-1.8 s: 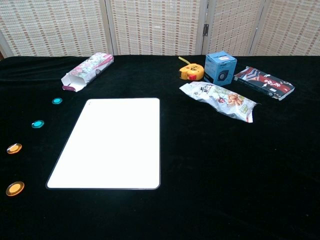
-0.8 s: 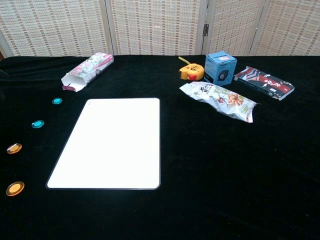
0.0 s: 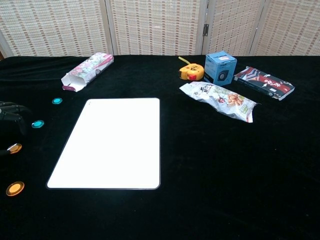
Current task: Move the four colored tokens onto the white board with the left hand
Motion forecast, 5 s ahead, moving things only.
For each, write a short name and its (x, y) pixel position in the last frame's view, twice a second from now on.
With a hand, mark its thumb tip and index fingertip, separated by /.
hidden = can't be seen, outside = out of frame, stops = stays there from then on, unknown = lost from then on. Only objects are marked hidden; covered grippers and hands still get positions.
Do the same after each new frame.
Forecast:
orange round token: (14, 149) (14, 149) (14, 149) (26, 140) (61, 125) (83, 134) (87, 144) stops
five-fingered robot hand: (10, 152)/(24, 134) (11, 154)/(23, 140) (12, 156)/(22, 143) (24, 146)/(33, 135) (59, 133)/(68, 122) (79, 140)/(90, 131) (70, 147)/(87, 137) (43, 162)/(63, 150) (15, 186)/(38, 171) (5, 197)/(29, 181) (3, 197)/(26, 181)

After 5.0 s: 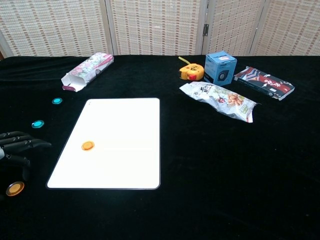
orange round token: (15, 188) (14, 190) (31, 165) (65, 145) (105, 138) (110, 140) (107, 144) (108, 146) stops
five-fingered robot hand: (3, 197)/(26, 181) (6, 196)/(20, 182) (23, 170)/(37, 158) (58, 149)/(71, 140) (99, 141)/(110, 134) (105, 143)/(115, 136) (101, 144)/(113, 137) (100, 137)/(118, 125) (78, 122)/(96, 110) (39, 114)/(49, 107) (28, 127)/(38, 120)

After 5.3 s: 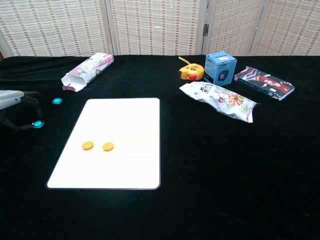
teal round token: (38, 124) (38, 124) (38, 124) (40, 124) (58, 114) (92, 114) (110, 122) (113, 125) stops
five-fingered robot hand: (31, 127)/(41, 119) (33, 128)/(41, 120) (34, 127)/(39, 121) (35, 127)/(41, 119) (54, 118)/(60, 110) (87, 118)/(94, 110) (104, 125)/(112, 118) (106, 126)/(116, 117) (94, 108)/(103, 99) (70, 98)/(77, 90) (54, 101)/(60, 94)

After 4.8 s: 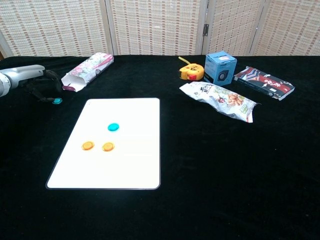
teal round token: (57, 101) (57, 101) (57, 101) (58, 101) (66, 100) (77, 109) (87, 118) (93, 122) (94, 122) (95, 125) (95, 125)
five-fingered robot hand: (54, 100)/(60, 92) (54, 104)/(60, 98) (55, 104)/(60, 98) (56, 104)/(60, 99) (64, 104)/(69, 98) (74, 113)/(81, 106) (84, 123)/(92, 115) (89, 126)/(98, 119) (90, 127)/(99, 120) (90, 128)/(99, 121) (78, 103)/(95, 85)

